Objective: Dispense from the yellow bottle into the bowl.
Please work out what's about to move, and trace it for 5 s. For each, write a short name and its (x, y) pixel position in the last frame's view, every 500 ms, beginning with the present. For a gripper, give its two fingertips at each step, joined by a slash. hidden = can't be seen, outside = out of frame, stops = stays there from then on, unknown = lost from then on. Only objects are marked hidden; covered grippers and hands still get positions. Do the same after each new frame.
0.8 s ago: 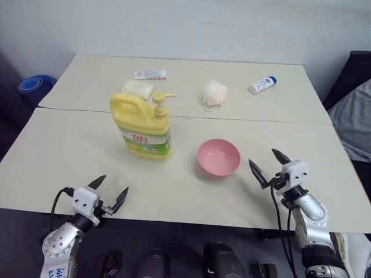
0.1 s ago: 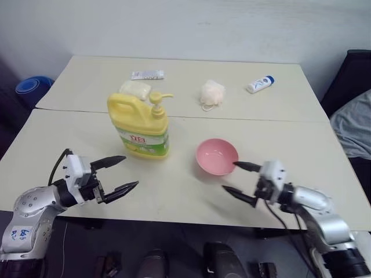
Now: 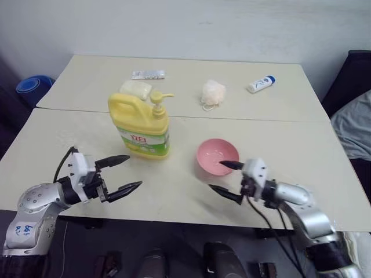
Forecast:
pink bowl: (218, 158) (221, 153) (217, 152) (217, 151) (212, 137) (203, 115) (196, 110) (189, 105) (186, 104) (187, 107) (189, 108)
left gripper: (130, 156)/(143, 181) (137, 160)/(148, 185) (137, 159)/(149, 183) (138, 158)/(150, 181) (131, 133)/(144, 159) (118, 78)/(131, 104) (137, 74)/(145, 90) (156, 69)/(160, 77) (167, 79)/(168, 82) (168, 86)/(170, 89) (170, 91)/(171, 94)
right gripper: (219, 162)/(208, 185) (208, 160)/(198, 176) (206, 154)/(196, 172) (203, 152)/(192, 171) (201, 146)/(194, 157) (196, 131)/(192, 137) (190, 126)/(187, 132) (184, 120)/(181, 127) (182, 118)/(179, 126) (183, 120)/(180, 128) (183, 120)/(180, 129)

